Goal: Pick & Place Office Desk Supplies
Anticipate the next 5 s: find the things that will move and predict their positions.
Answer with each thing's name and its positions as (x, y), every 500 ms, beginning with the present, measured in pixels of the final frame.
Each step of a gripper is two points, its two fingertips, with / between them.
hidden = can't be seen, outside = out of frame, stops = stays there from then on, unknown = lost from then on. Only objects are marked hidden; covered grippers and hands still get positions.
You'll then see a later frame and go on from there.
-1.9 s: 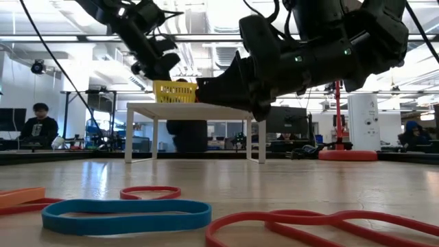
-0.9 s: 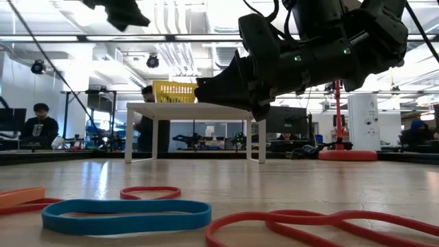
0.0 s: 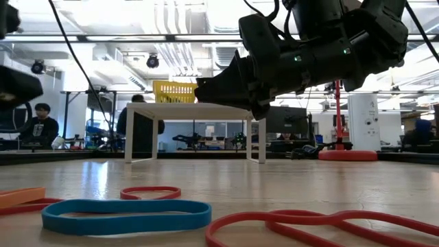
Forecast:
large red rubber band: (329, 230) (329, 230) (329, 230) (329, 230) (329, 230) (329, 230) (329, 230) (331, 229) (326, 215) (266, 123) (233, 58)
dark rubber band: hidden hidden hidden (198, 51) (219, 67) hidden hidden hidden hidden hidden hidden
robot's left gripper: outside outside (97, 51)/(96, 50) (213, 29)/(213, 29) (226, 74)/(227, 74) (211, 62)/(219, 61) (193, 48)/(195, 40) (173, 72)/(174, 66) (168, 85)/(169, 80) (138, 102)/(138, 101) (130, 75)/(130, 72)
robot's right gripper: (195, 95)/(197, 98) (195, 95)/(197, 97) (198, 93)/(200, 96) (257, 95)/(257, 95) (283, 92)/(283, 93) (281, 91)/(282, 92) (304, 122)/(292, 128) (380, 229)/(310, 212) (310, 206)/(309, 205) (254, 60)/(254, 60) (235, 22)/(235, 22)

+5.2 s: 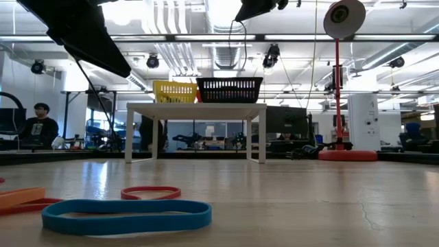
long red rubber band: (89, 200) (89, 200) (89, 200) (89, 200) (89, 200) (95, 199) (163, 178) (249, 149) (257, 152) (245, 163) (233, 174)
robot's left gripper: (130, 74)/(130, 71) (130, 74)/(131, 70) (131, 73)/(132, 69) (135, 70)/(136, 65) (137, 67)/(139, 61) (137, 68)/(138, 62) (137, 68)/(138, 62) (134, 86)/(135, 81) stops
robot's right gripper: (236, 22)/(236, 22) (232, 56)/(232, 56) (240, 52)/(245, 54) (225, 50)/(226, 57) (176, 131)/(154, 140) (198, 201)/(177, 197) (230, 158)/(230, 158) (277, 105)/(277, 105) (234, 120)/(234, 120) (230, 163)/(227, 162) (238, 192)/(234, 187)

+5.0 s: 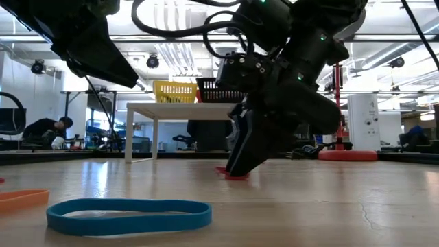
long red rubber band: (233, 174) (226, 125) (219, 76) (219, 70) (220, 72) (224, 70) hidden hidden hidden hidden hidden
robot's left gripper: (136, 84)/(137, 79) (136, 84)/(137, 79) (136, 83)/(137, 78) (136, 83)/(137, 78) (136, 83)/(137, 78) (136, 83)/(137, 78) (136, 83)/(138, 78) (136, 83)/(138, 78) (136, 83)/(137, 78) (131, 93)/(129, 87) outside
robot's right gripper: (238, 192)/(234, 187) (219, 105)/(219, 105) (217, 15)/(217, 15) (228, 48)/(228, 48) (235, 56)/(235, 56) (231, 49)/(231, 49) (226, 70)/(226, 70) (224, 64)/(229, 67) (215, 41)/(218, 45) (194, 23)/(196, 29) (148, 41)/(153, 47)

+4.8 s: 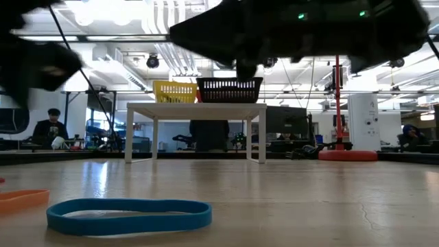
small orange rubber band: hidden hidden hidden (6, 37) (128, 37) (213, 45) (223, 64) hidden hidden hidden hidden
robot's left gripper: (32, 110)/outside outside outside outside (156, 31)/(156, 31) (225, 33)/(225, 33) (226, 65)/(226, 65) (224, 74)/(228, 73) (212, 58)/(216, 54) (168, 55)/(167, 53) (131, 72)/(125, 63)
robot's right gripper: (170, 33)/(173, 39) (129, 44)/(133, 48) (124, 53)/(128, 56) (159, 50)/(161, 53) (278, 107)/(278, 108) (291, 114)/(292, 115) (288, 112)/(290, 112) (287, 110)/(289, 111) (287, 111)/(289, 112) (281, 125)/(282, 127) (265, 65)/(255, 81)

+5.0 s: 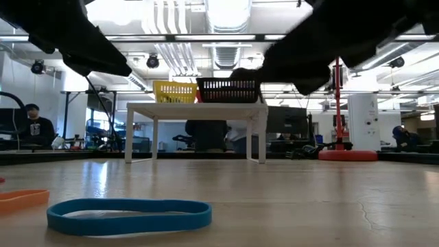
blue rubber band: (129, 217) (129, 218) (130, 219) (111, 227) (96, 233) (96, 233) (96, 233) (115, 230) (159, 102) (196, 39) (217, 67)
robot's left gripper: (131, 72)/(125, 63) (101, 54)/(88, 36) (47, 27)/outside (52, 25)/outside (110, 62)/(104, 56) (121, 77)/(115, 68) (118, 75)/(111, 65) (116, 76)/(109, 65) (117, 78)/(110, 70) (122, 76)/(115, 69) (121, 76)/(115, 69)
robot's right gripper: (265, 65)/(255, 81) (135, 107)/(149, 120) outside/(159, 227) (156, 225)/(156, 224) (166, 79)/(166, 79) (160, 144)/(157, 149) (176, 223)/(152, 207) outside (191, 73)/(191, 73) (216, 27)/(216, 27) (223, 69)/(223, 69)

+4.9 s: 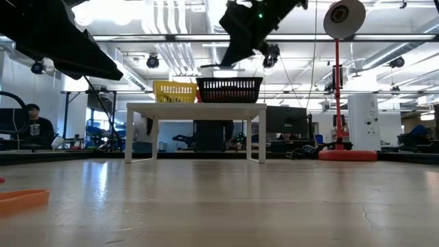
long red rubber band: (1, 180) (1, 180) (1, 180) (1, 180) (1, 180) (1, 180) (1, 180) (30, 148) (73, 107) (96, 108) (109, 105)
robot's left gripper: (121, 76)/(115, 69) (121, 76)/(115, 69) (124, 77)/(115, 73) (21, 65)/outside outside outside outside outside (63, 75)/(62, 75) (95, 84)/(95, 84) (109, 71)/(109, 71)
robot's right gripper: (222, 64)/(222, 64) (228, 72)/(233, 74) (235, 28)/(239, 34) outside (148, 62)/(158, 70) (112, 41)/(124, 48) (114, 44)/(125, 51) (120, 20)/(128, 27) (113, 40)/(131, 55) (101, 51)/(125, 72) (113, 71)/(126, 79)

